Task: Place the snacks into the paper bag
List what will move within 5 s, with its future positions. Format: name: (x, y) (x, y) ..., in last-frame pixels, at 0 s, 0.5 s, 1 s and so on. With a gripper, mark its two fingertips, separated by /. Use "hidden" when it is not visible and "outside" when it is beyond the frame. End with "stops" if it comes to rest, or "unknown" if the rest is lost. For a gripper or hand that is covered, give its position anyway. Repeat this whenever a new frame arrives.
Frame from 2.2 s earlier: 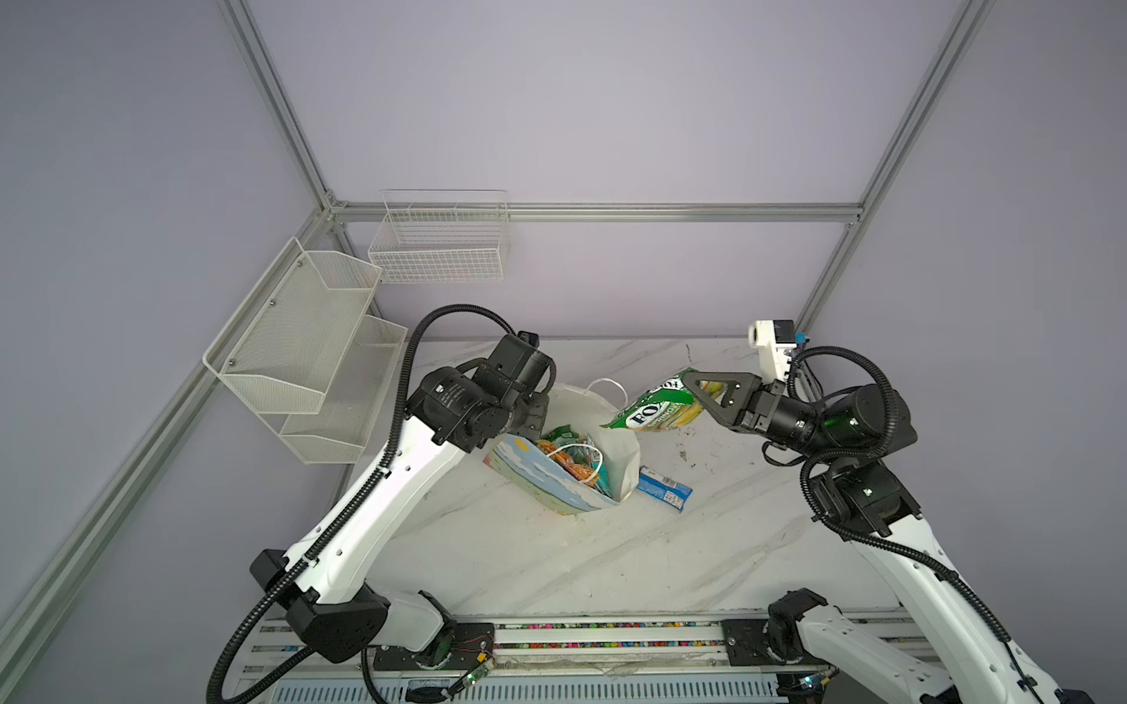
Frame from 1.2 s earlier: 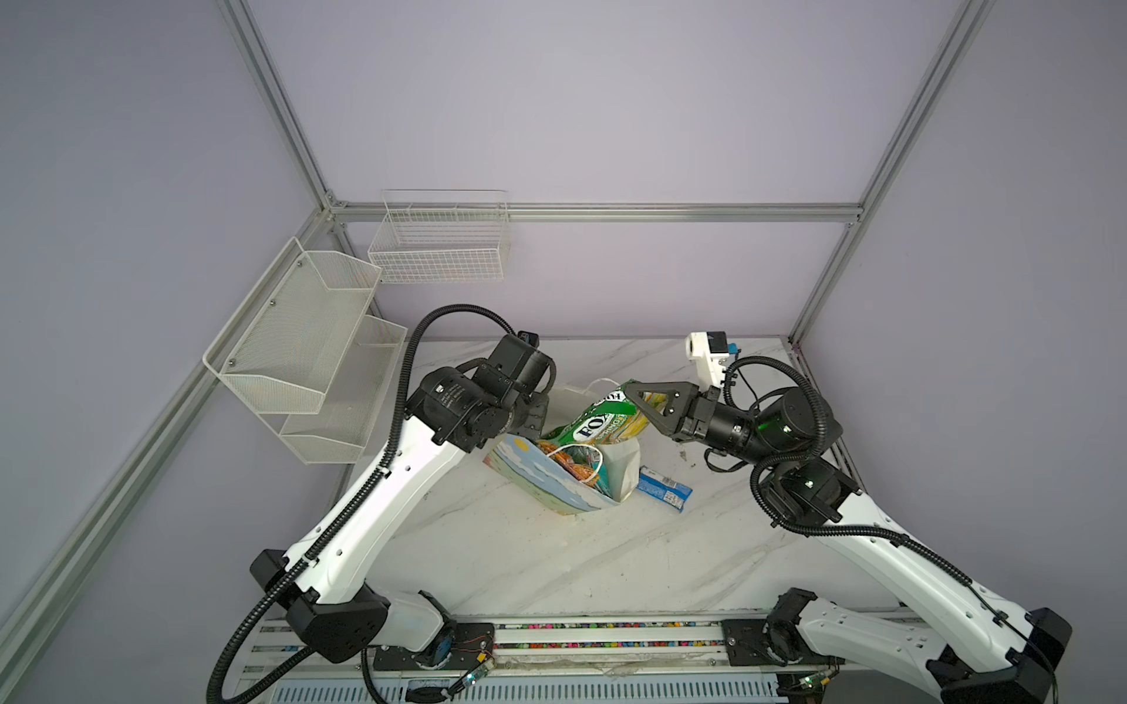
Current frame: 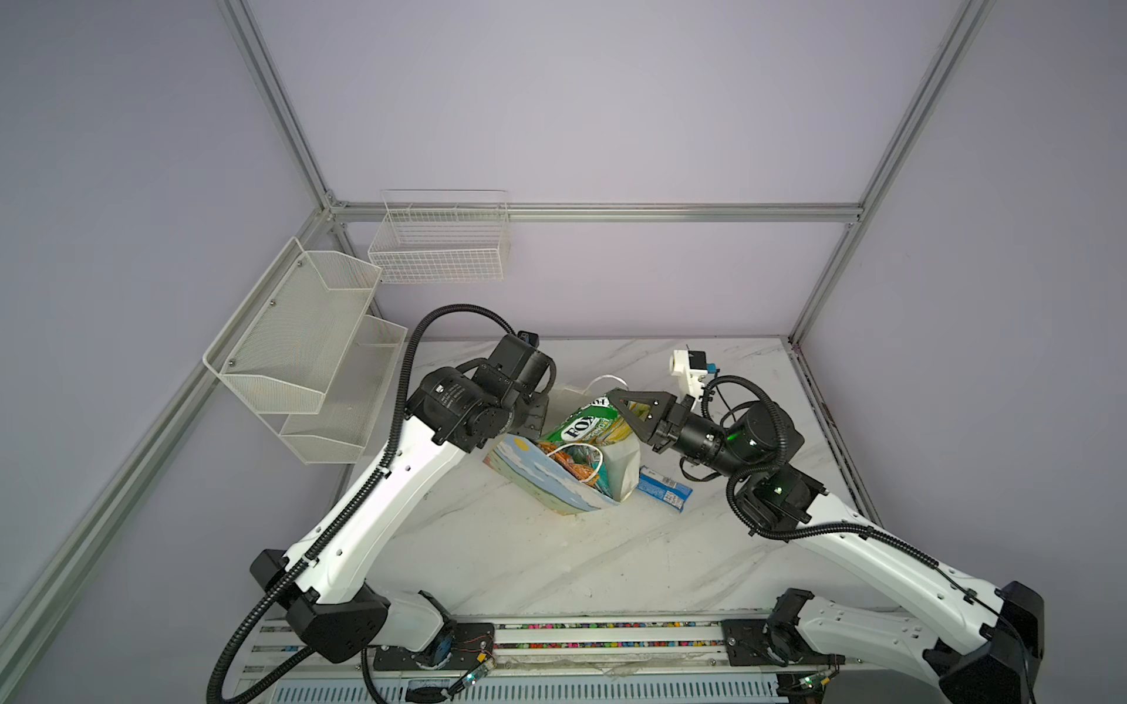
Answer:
green and yellow candy pouch: (588, 426) (581, 428) (578, 430) (576, 432) (573, 433) (569, 434) (565, 432) stops
robot's right gripper: (610, 396)/(610, 397) (599, 399)/(599, 400) (593, 402)/(593, 403) (585, 407)/(585, 408) (583, 406)/(583, 407) (574, 405)/(574, 406) (566, 404)/(567, 405) (553, 400)/(559, 409) (559, 398)/(565, 404) (580, 398)/(592, 403) (622, 394)/(648, 399)

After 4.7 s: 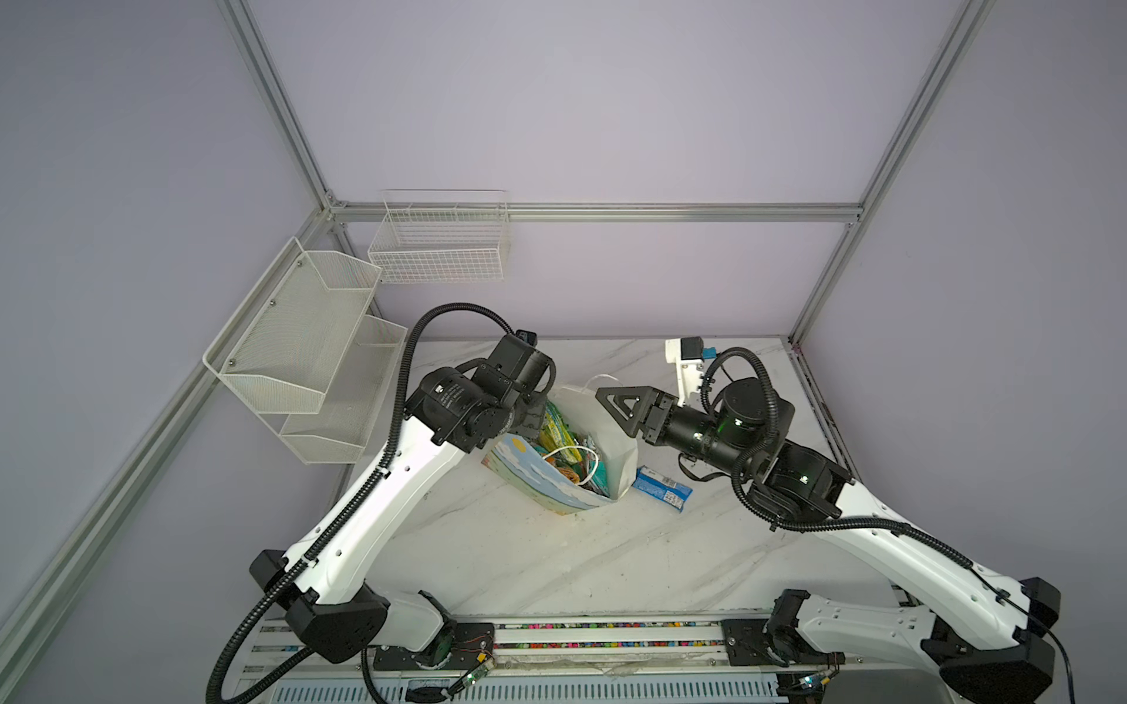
robot's right gripper: (597, 393)/(614, 398) (637, 398)/(673, 404) (659, 402)/(703, 411) (643, 426)/(688, 429) (639, 457)/(682, 453) (637, 479)/(678, 471) (638, 486)/(678, 477) (634, 488)/(674, 480) (627, 483)/(664, 481) (636, 493)/(676, 493) (617, 500)/(656, 499)

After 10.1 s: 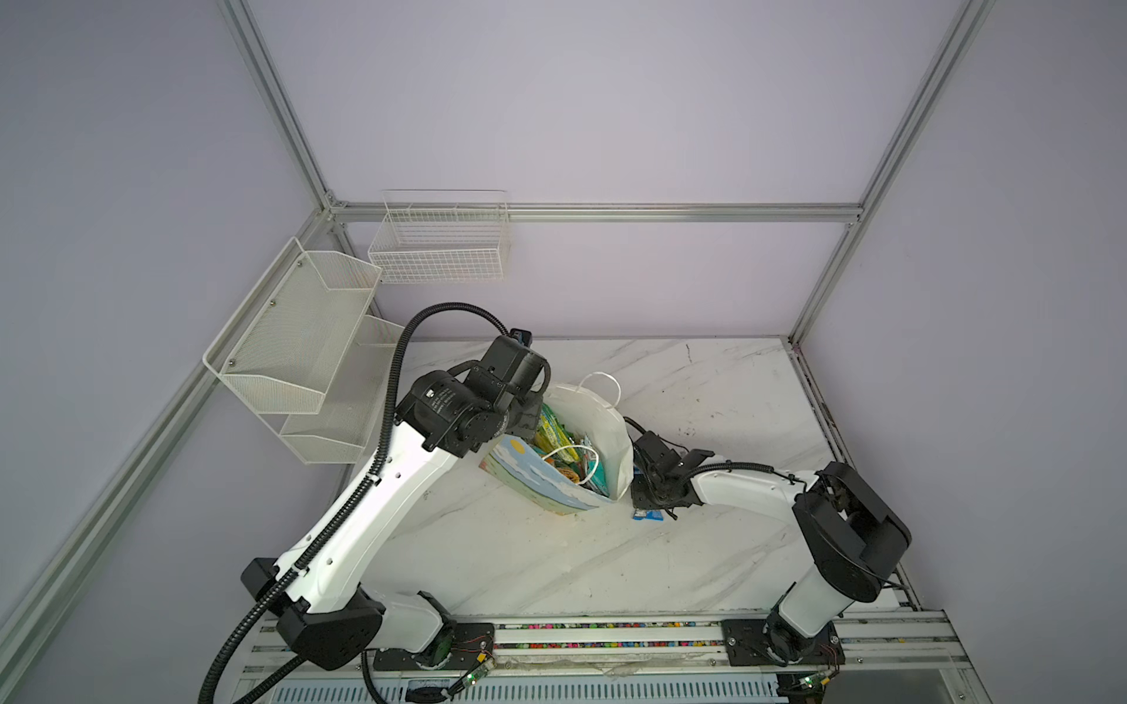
blue snack packet: (648, 491) (646, 489) (645, 487) (645, 479) (646, 468) (653, 455) (665, 438) (667, 431) (658, 434) (647, 425) (631, 418)
robot's right gripper: (639, 496)/(651, 496) (640, 495)/(647, 495) (640, 493)/(645, 493) (640, 483)/(645, 482) (642, 473)/(646, 473) (646, 459)/(650, 459) (661, 439)/(664, 439) (660, 435)/(663, 434) (652, 438)/(654, 437) (642, 428)/(644, 426) (628, 419)/(630, 417)

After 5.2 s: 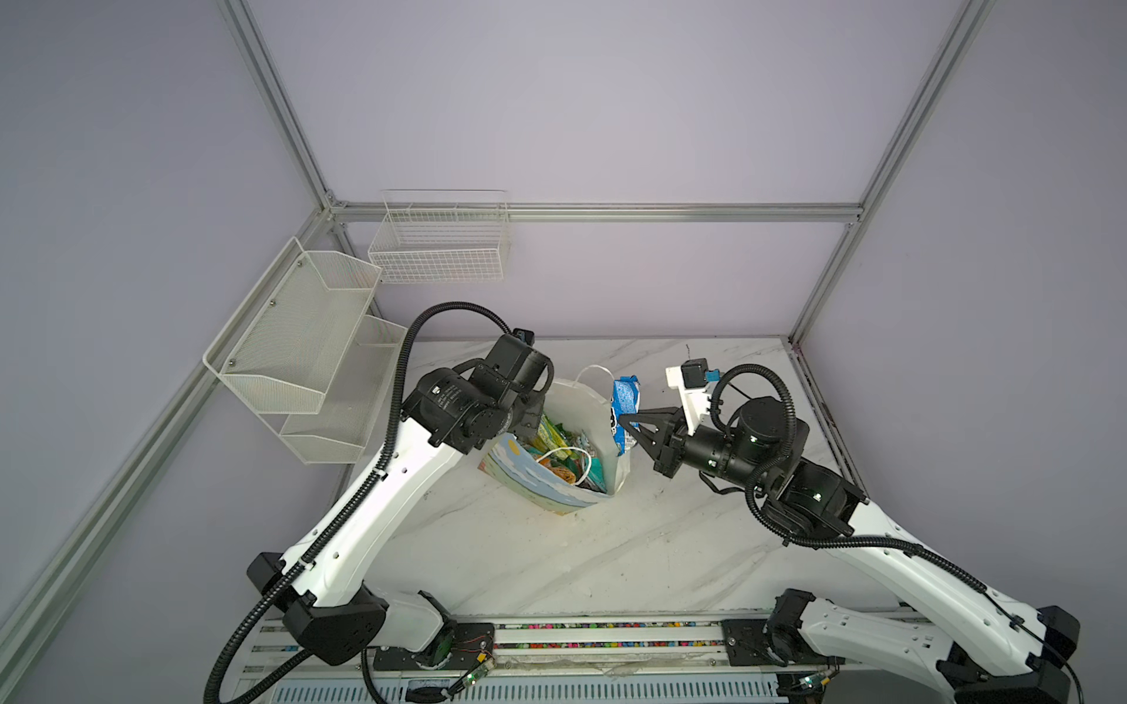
blue snack packet: (625, 415) (606, 415) (590, 418) (574, 418) (564, 416) (558, 415) (562, 427) (570, 445) stops
robot's right gripper: (619, 420)/(621, 417) (600, 419)/(603, 417) (585, 421)/(588, 418) (569, 422)/(572, 420) (561, 418)/(565, 416) (552, 420)/(555, 418) (534, 431)/(567, 409) (551, 422)/(595, 398) (592, 417)/(636, 401) (609, 412)/(652, 408) (611, 437)/(640, 434)

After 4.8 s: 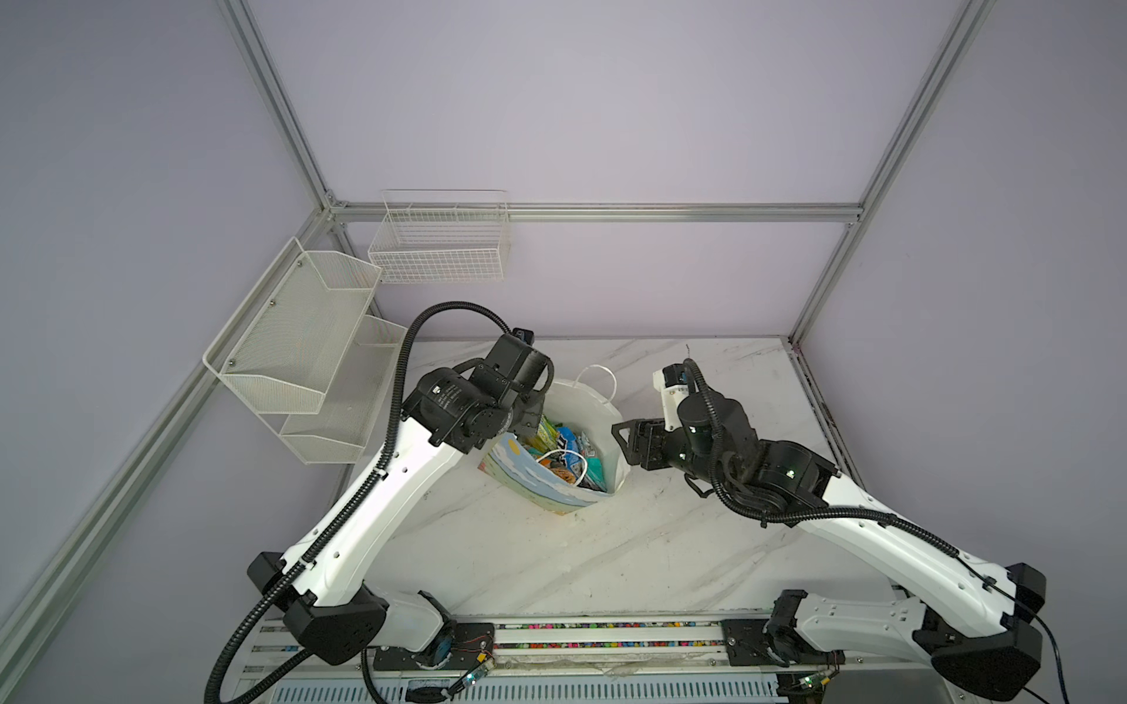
printed paper bag: (557, 451) (557, 451) (557, 451) (563, 450) (578, 449) stops
robot's left gripper: (518, 404)/(519, 404) (518, 404)/(519, 404) (518, 403)/(520, 404) (523, 405)/(524, 405) (539, 410)/(541, 410) (541, 407)/(542, 407) (534, 403)/(541, 405) (531, 406)/(540, 409) (529, 407)/(539, 410) (532, 408)/(535, 408) (540, 410)/(541, 410)
robot's right gripper: (613, 429)/(645, 426) (613, 446)/(637, 444) (620, 453)/(623, 453) (618, 452)/(620, 452) (635, 432)/(636, 432) (630, 415)/(649, 415) (632, 416)/(651, 416) (623, 431)/(641, 429) (612, 425)/(633, 423) (626, 433)/(636, 432) (634, 426)/(636, 426)

